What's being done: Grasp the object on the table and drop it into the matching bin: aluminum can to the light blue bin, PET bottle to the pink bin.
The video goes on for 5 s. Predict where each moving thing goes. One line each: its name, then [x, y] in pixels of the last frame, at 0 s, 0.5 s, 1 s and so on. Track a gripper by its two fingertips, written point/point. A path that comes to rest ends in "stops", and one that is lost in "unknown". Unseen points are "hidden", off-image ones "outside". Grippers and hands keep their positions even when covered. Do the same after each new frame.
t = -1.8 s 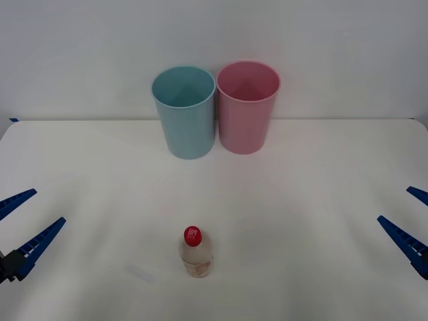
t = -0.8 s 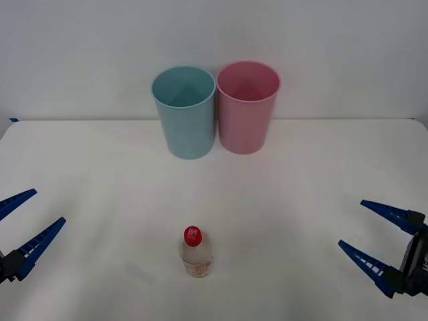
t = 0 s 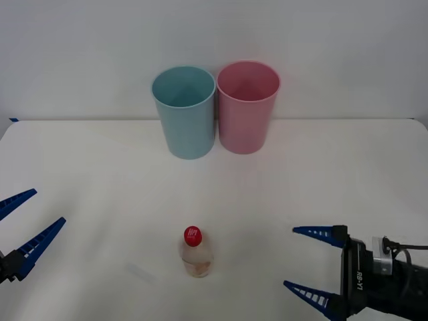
clear PET bottle with red cap: [197, 253] [197, 253] [197, 253] [197, 253] [197, 253] [197, 252] [197, 248] [202, 233] [220, 197] [235, 154] [247, 97]
robot's right gripper: [283, 282]/[291, 233] [250, 281]/[261, 233] [226, 283]/[239, 236] [202, 277]/[216, 233] [187, 276]/[201, 232] [178, 274]/[193, 231] [184, 256]/[188, 244] [189, 246]/[193, 235] [204, 217]/[209, 208] [217, 165]/[223, 157] [228, 108]/[235, 101]

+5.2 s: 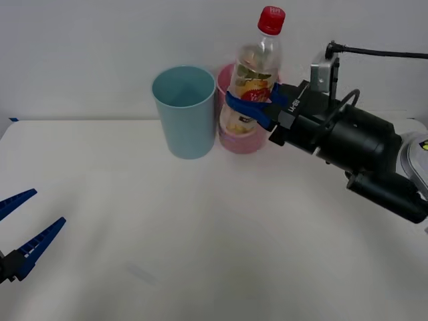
clear PET bottle with red cap: [252, 75] [248, 44] [247, 28] [248, 33] [242, 79] [243, 115] [246, 112] [243, 113] [238, 109] stops
robot's right gripper: [231, 89]/[238, 82] [230, 52]/[237, 46] [233, 37]/[240, 33] [236, 36]/[244, 32] [228, 40]/[256, 24] [220, 48]/[253, 28] [229, 85]/[262, 59] [257, 144]/[283, 107] [283, 190]/[306, 147] [313, 226]/[336, 183] [341, 244]/[366, 204]

